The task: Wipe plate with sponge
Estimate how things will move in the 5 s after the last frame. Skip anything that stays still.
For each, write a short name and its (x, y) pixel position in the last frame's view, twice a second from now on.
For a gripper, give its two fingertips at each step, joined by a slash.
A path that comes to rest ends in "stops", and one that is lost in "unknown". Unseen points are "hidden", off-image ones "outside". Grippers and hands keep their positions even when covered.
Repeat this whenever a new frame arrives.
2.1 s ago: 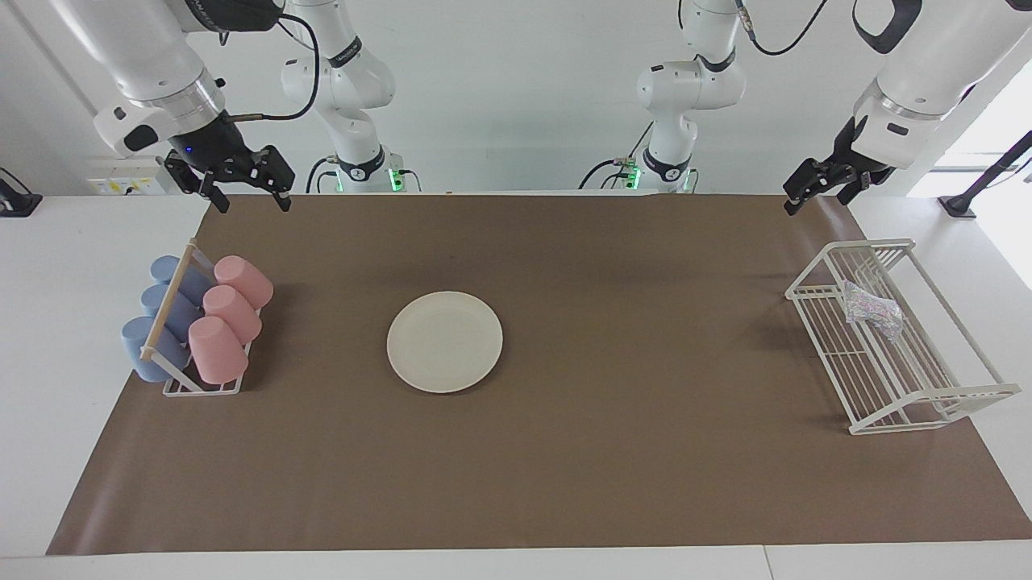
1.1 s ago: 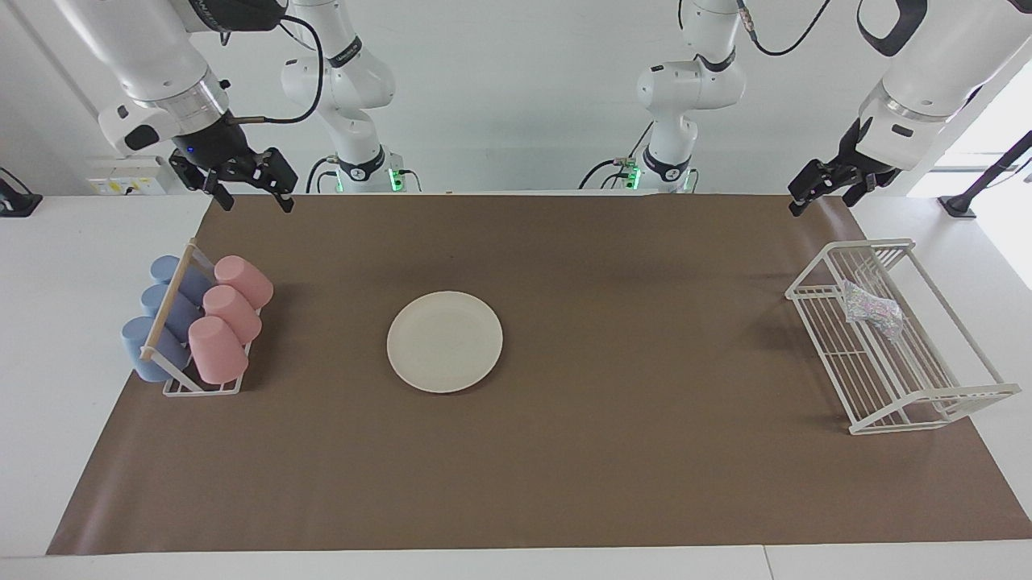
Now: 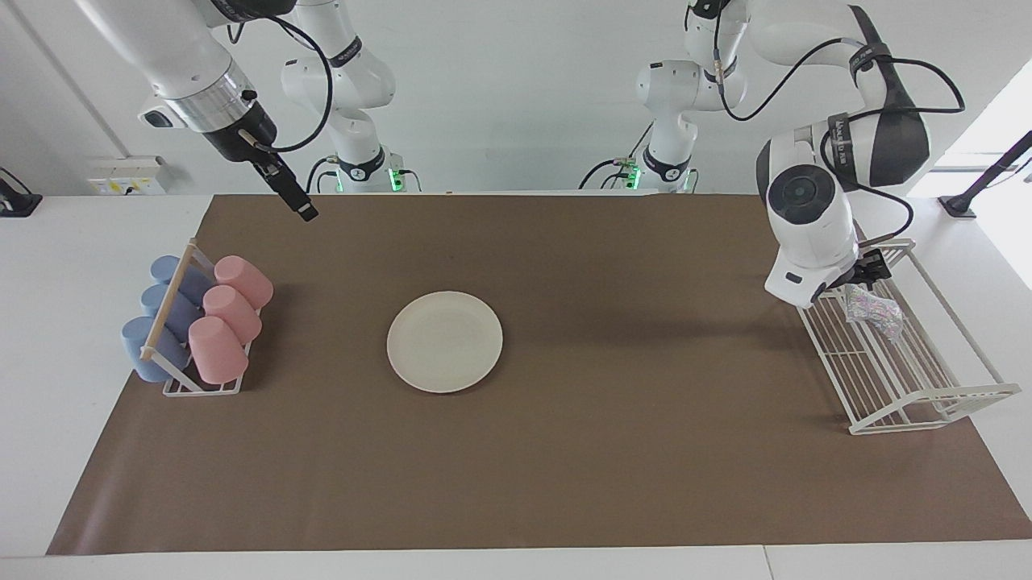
silvery mesh sponge: (872, 308) (872, 308) (872, 308) (873, 310) (874, 312) (772, 290) (691, 261) (636, 225) (594, 190) (568, 179) (550, 170)
robot's left gripper: (811, 299)/(869, 285) (821, 310)/(878, 297) (827, 311)/(879, 298) (856, 306)/(866, 303) (859, 304)/(862, 303) (774, 283)/(777, 282) (709, 253)/(711, 253) (656, 214)/(656, 214) (607, 180)/(607, 181) (570, 168)/(570, 170) (571, 164)/(571, 166)
robot's right gripper: (287, 185)/(312, 217) (309, 175)/(320, 213) (313, 170)/(324, 210) (331, 164)/(345, 204) (337, 163)/(353, 201) (340, 161)/(351, 201) (347, 161)/(354, 203) (438, 146)/(448, 184) (494, 142)/(500, 177) (537, 137)/(546, 170) (542, 144)/(552, 175)

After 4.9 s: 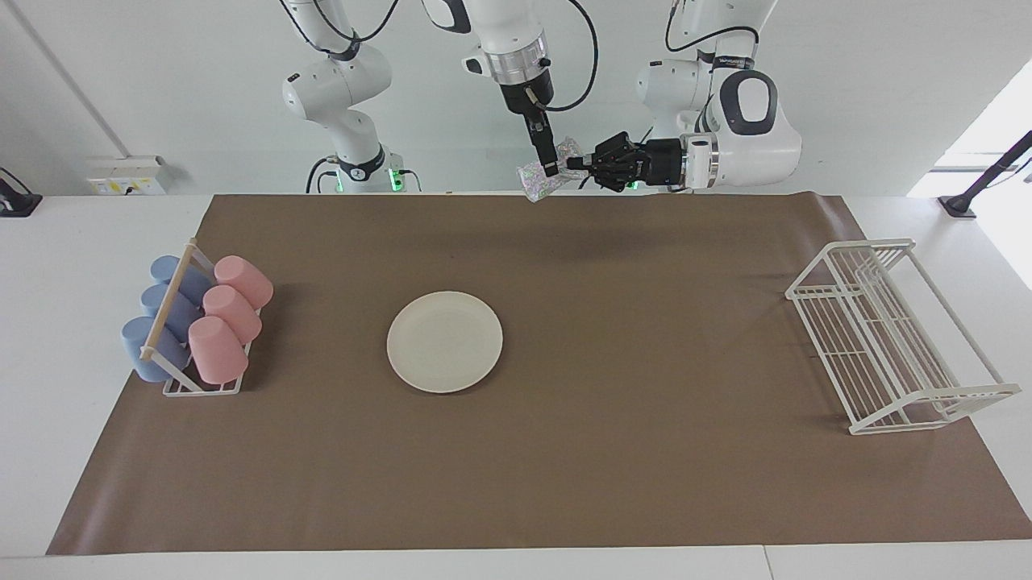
silvery mesh sponge: (550, 171) (551, 167) (550, 166) (546, 169) (499, 250) (469, 313) (429, 340) (439, 338) (461, 332) (434, 345) (441, 344)
robot's left gripper: (570, 165)/(570, 167) (570, 161)/(570, 163) (571, 159)/(571, 161) (574, 151)/(574, 169) (593, 161)/(600, 189) (613, 187)/(631, 209) (649, 220)/(679, 235) (671, 232)/(708, 239) stops
robot's right gripper: (542, 142)/(552, 174) (545, 152)/(555, 180) (551, 169)/(553, 174) (549, 173)/(551, 176) (486, 256)/(488, 259) (461, 320)/(463, 323) (432, 340)/(434, 343) (424, 344)/(427, 347) (465, 335)/(468, 337) (428, 350)/(431, 353) (433, 349)/(436, 351)

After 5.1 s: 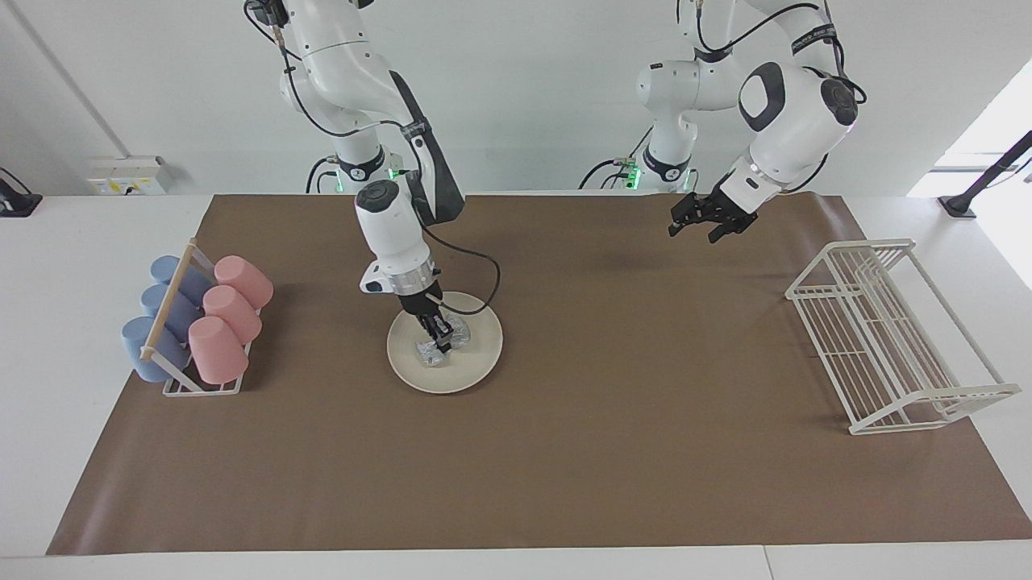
silvery mesh sponge: (443, 343) (464, 334) (488, 297) (508, 242) (529, 193) (535, 190) (535, 192) (534, 192) (534, 200) (553, 230) (605, 260)
robot's left gripper: (673, 234)/(710, 240) (673, 234)/(710, 240) (673, 234)/(710, 239) (640, 221)/(662, 231) (628, 193)/(628, 206) (580, 173)/(584, 189) (553, 176)/(559, 188) (556, 185)/(557, 186) (557, 189)/(557, 189) (574, 217)/(575, 217) (620, 246)/(621, 246)
robot's right gripper: (440, 346)/(442, 349) (462, 337)/(464, 340) (488, 311)/(490, 314) (509, 239)/(511, 243) (528, 201)/(529, 205) (532, 199)/(534, 202) (531, 199)/(533, 202) (530, 199)/(532, 202) (476, 181)/(496, 203) (341, 192)/(389, 215) (234, 208)/(294, 215)

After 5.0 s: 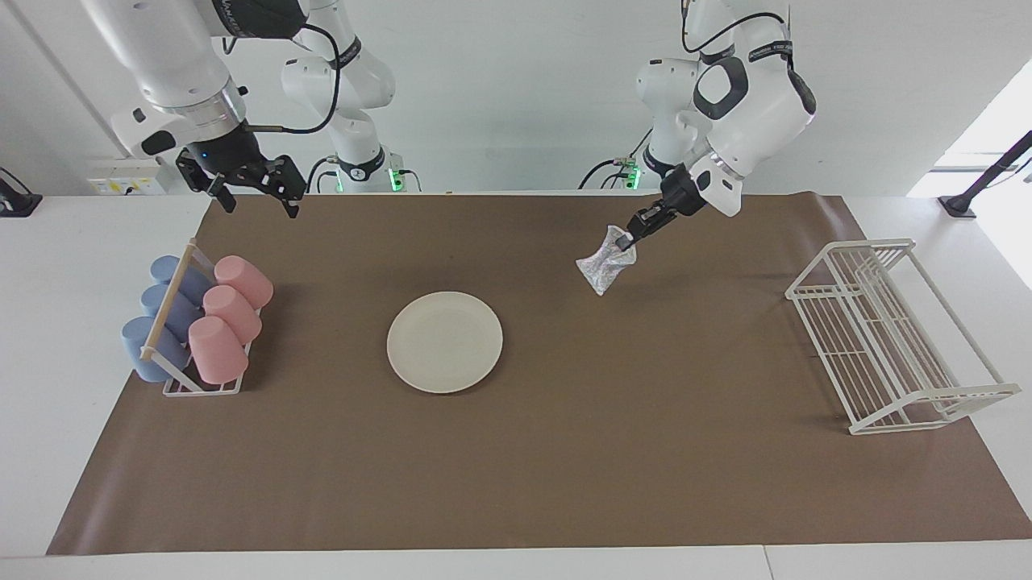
silvery mesh sponge: (606, 261) (674, 257) (754, 255) (840, 260) (894, 282) (894, 314) (883, 319) (877, 316) stops
robot's left gripper: (621, 247)/(622, 247) (682, 246)/(684, 245) (755, 238)/(758, 236) (828, 238)/(831, 236) (888, 259)/(891, 257) (876, 303)/(878, 301) (869, 305)/(871, 302) (859, 315)/(881, 291) (849, 323)/(885, 282) (817, 314)/(852, 274) (803, 277)/(836, 243)
robot's right gripper: (234, 208)/(293, 214) (204, 212)/(264, 213) (211, 224)/(271, 224) stops

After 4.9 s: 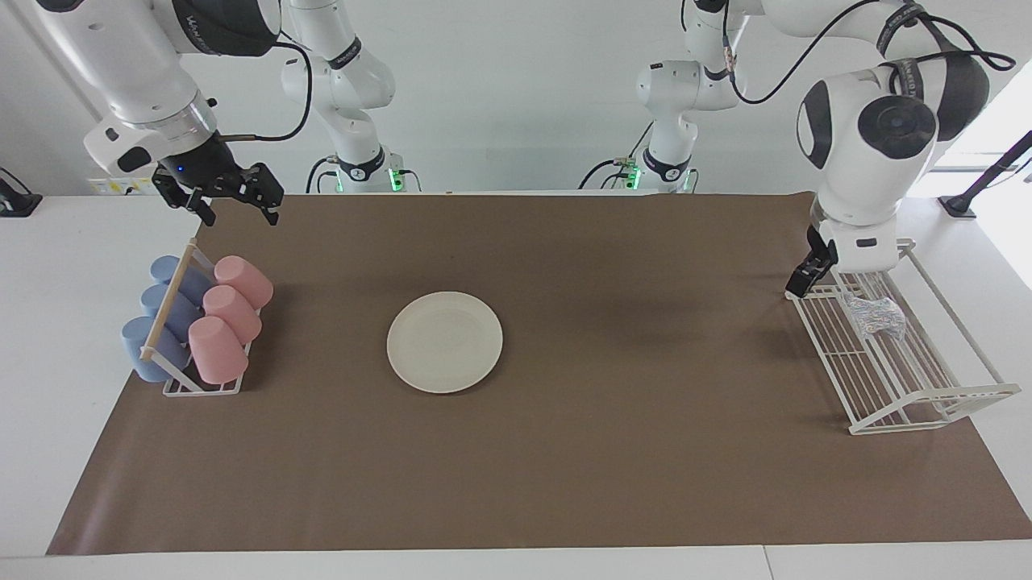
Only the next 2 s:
robot's left gripper: (802, 291)/(835, 255) (789, 227)/(832, 206) (780, 202)/(825, 190) stops

